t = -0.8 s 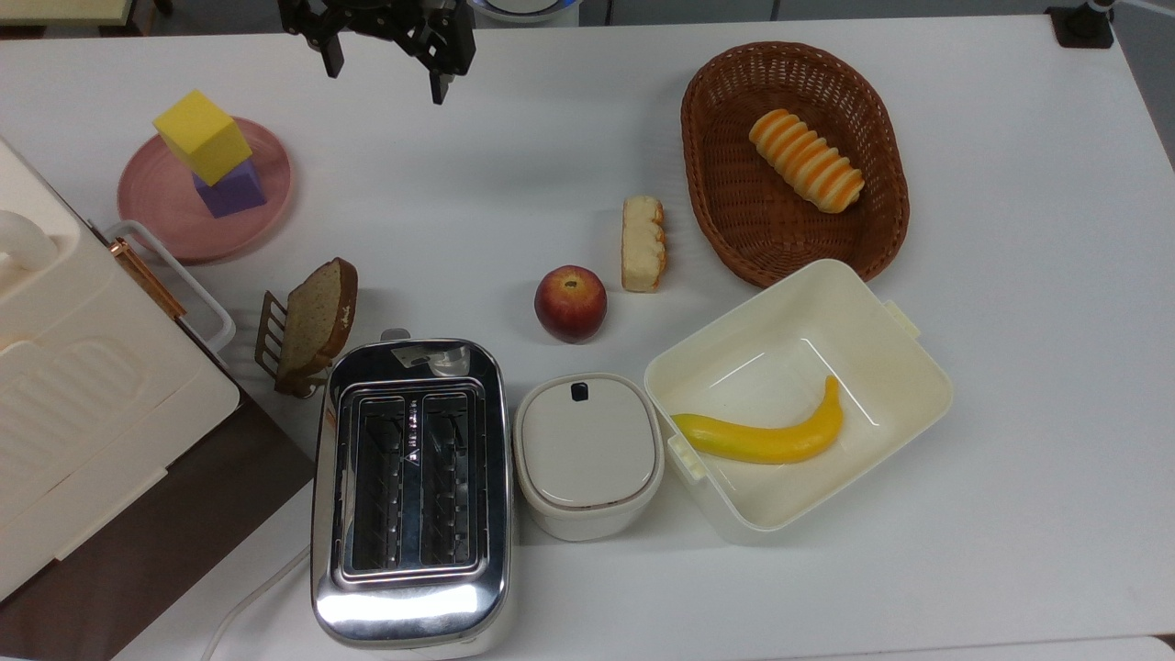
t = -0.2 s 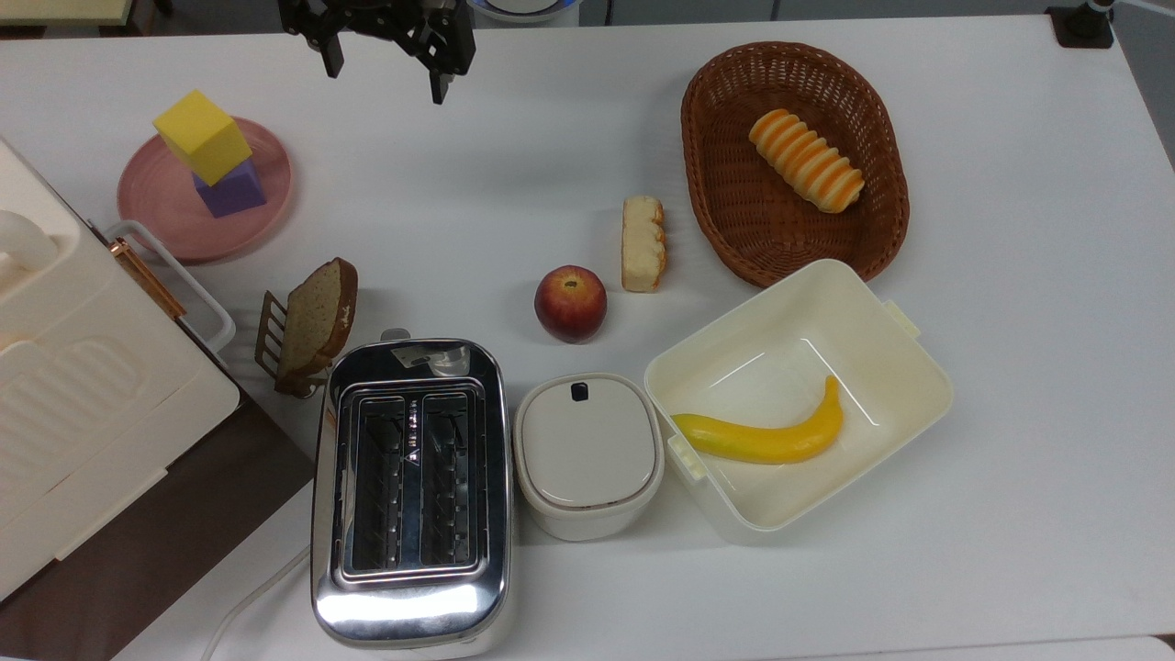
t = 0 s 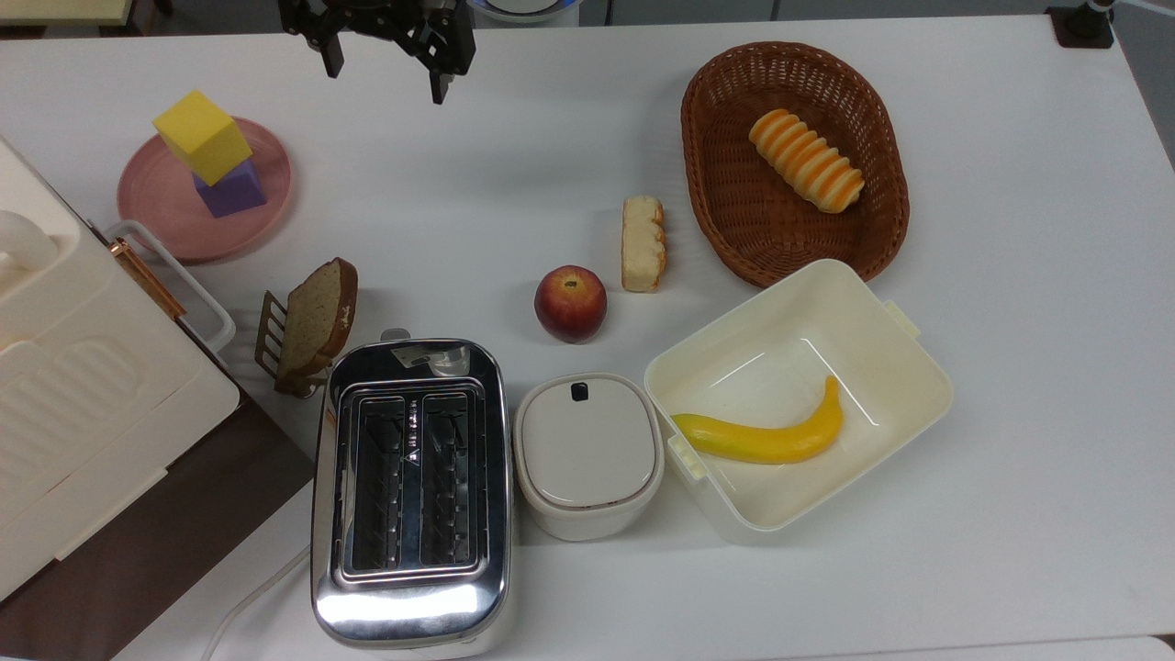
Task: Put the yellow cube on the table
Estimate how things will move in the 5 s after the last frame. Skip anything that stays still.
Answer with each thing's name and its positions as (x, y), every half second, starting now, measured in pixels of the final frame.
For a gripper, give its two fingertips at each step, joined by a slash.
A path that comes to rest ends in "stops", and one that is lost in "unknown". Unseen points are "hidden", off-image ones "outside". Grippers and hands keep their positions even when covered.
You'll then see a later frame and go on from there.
gripper: (340, 71)/(436, 94) (339, 71)/(435, 93) (245, 26)/(319, 75) (165, 46)/(213, 104) (168, 70)/(216, 128) (157, 62)/(204, 119) (151, 76)/(208, 126) (152, 100)/(209, 148) (157, 104)/(215, 151) (165, 107)/(223, 153) (179, 128)/(220, 157)

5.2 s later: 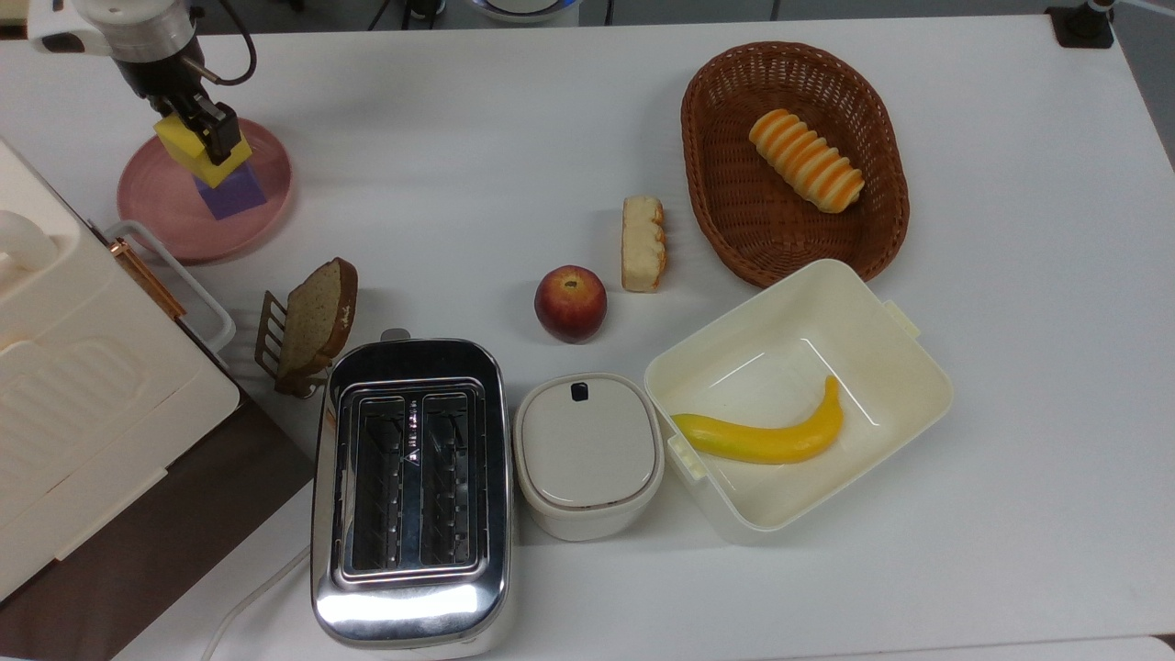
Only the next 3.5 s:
yellow cube: (204, 141) (212, 140) (367, 176) (430, 185) (385, 236) stops
gripper: (179, 129)/(218, 157) (182, 124)/(222, 151) (336, 164)/(385, 186) (414, 171)/(467, 190) (399, 163)/(479, 192) (388, 96)/(476, 129) (462, 38)/(563, 63) (364, 30)/(463, 59)

